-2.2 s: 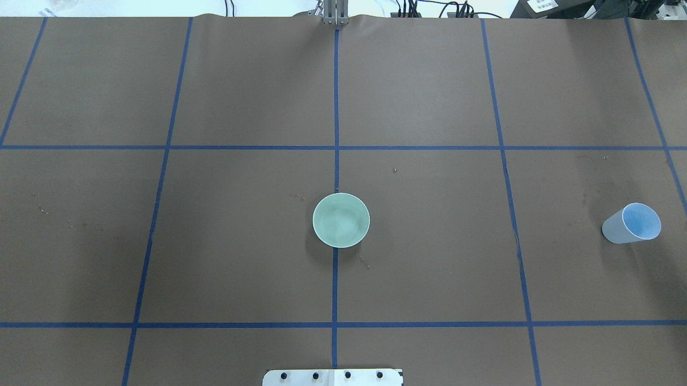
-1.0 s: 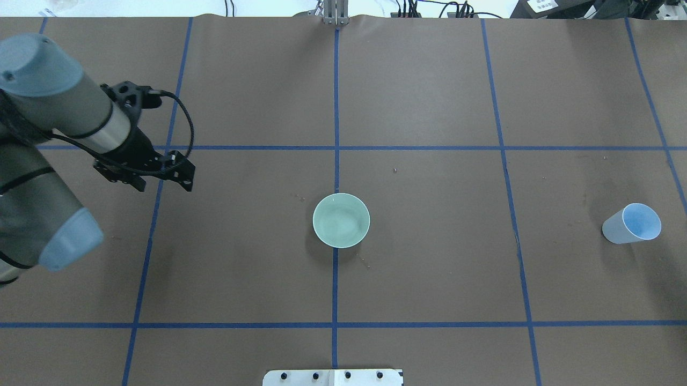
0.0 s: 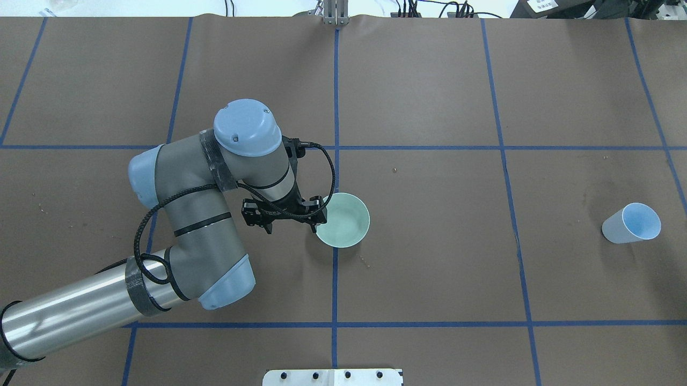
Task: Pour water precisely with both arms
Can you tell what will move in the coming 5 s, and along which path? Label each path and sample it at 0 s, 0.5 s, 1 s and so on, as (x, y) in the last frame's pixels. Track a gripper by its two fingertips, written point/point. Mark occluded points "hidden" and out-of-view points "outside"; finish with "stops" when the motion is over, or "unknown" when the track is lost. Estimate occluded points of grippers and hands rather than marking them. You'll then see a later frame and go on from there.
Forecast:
pale green bowl: (341, 220) (341, 220) (341, 220) (341, 220) (341, 219) (299, 188) (217, 171) (126, 175) (63, 183) (52, 188) (52, 190)
robot's left gripper: (273, 232)/(313, 231) (295, 235)/(330, 233) (301, 235)/(329, 233) (311, 235)/(319, 235) (312, 224)/(314, 224) (271, 185)/(272, 185) (173, 177)/(175, 176) (73, 178)/(74, 178) (28, 182)/(29, 182) (22, 185)/(29, 186) (6, 175)/(38, 177)

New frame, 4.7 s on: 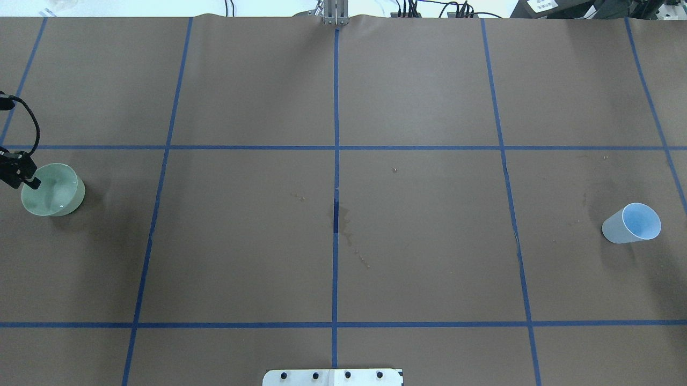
robot's left gripper: (18, 184)/(33, 185) outside/(32, 166) outside outside outside stops

